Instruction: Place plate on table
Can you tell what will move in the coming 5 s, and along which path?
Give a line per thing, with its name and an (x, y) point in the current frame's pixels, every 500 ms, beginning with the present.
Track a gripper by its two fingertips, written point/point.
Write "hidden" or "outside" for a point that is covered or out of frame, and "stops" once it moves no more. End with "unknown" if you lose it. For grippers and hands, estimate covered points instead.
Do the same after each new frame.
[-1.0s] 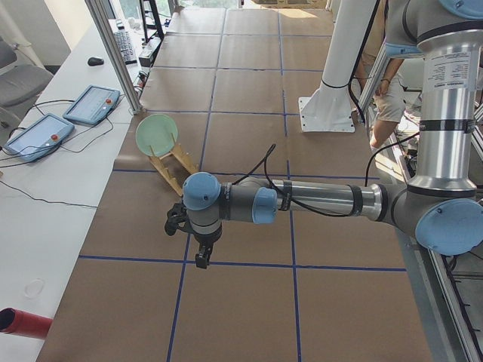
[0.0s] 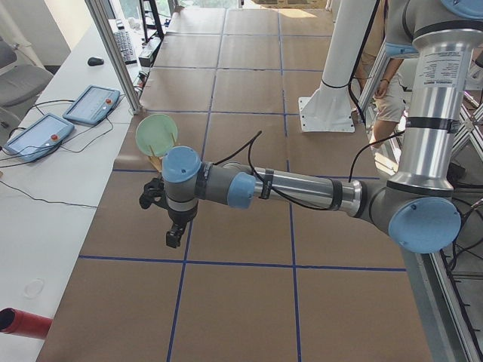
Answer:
pale green plate: (157, 135) (157, 135) (157, 135) (157, 135) (157, 135) (157, 135) (156, 134) (156, 133) (161, 124) (170, 111) (190, 111)
black robot gripper: (171, 247)/(175, 244) (170, 206)/(173, 203) (168, 166)/(170, 162) (160, 152)/(163, 147) (152, 143)/(155, 139) (146, 137)/(149, 133) (146, 135)/(148, 132) (145, 133)/(147, 131) (148, 120)/(150, 118) (153, 101)/(155, 99) (174, 97)/(176, 95)

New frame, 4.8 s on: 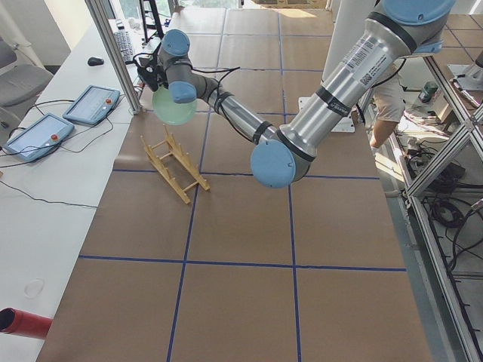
pale green plate: (174, 105) (205, 117) (230, 129) (244, 141) stops
black robot gripper: (155, 91)/(158, 89) (193, 104)/(194, 101) (222, 116)/(223, 113) (238, 128)/(239, 125) (220, 133)/(221, 130) (202, 138)/(203, 134) (193, 182)/(195, 178) (192, 257)/(195, 253) (196, 270)/(199, 266) stops

